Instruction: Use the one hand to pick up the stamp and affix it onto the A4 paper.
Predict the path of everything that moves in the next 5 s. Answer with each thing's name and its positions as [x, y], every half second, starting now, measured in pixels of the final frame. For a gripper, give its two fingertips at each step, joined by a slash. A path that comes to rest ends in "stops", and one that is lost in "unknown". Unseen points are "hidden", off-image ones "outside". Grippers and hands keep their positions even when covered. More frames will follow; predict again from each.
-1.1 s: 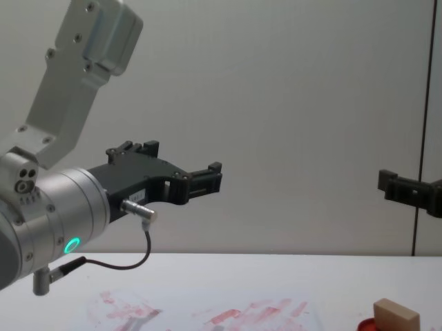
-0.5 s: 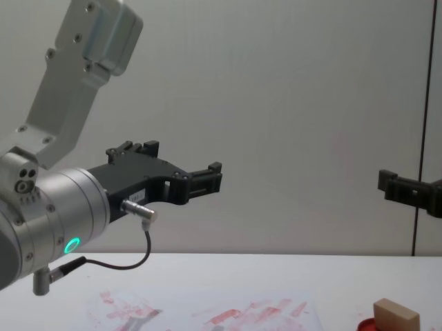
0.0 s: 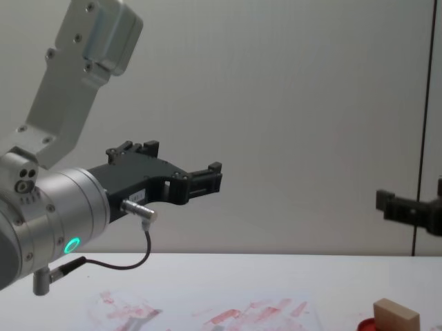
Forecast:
wooden block stamp: [396, 319] [396, 319] [396, 319] [397, 319] [397, 318] [394, 313] [370, 295] [336, 292] hidden hidden hidden
robot's right gripper: [376, 201]/[434, 188] [377, 254]/[429, 234] [374, 298]/[424, 271] [372, 322]/[421, 293] [380, 328]/[408, 311] [389, 317]/[400, 311] [360, 292]/[371, 285] [323, 300]/[334, 293] outside/[321, 330] outside outside

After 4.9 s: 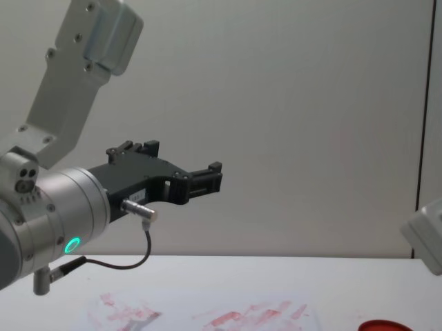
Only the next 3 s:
wooden block stamp: hidden [320, 330] [343, 278] [367, 288] [391, 298] [390, 317] [392, 317]
robot's right gripper: outside outside [335, 279]/[346, 273] [367, 279]/[378, 273] [383, 303]/[394, 296] [382, 322]/[394, 314] [367, 325]/[402, 305]

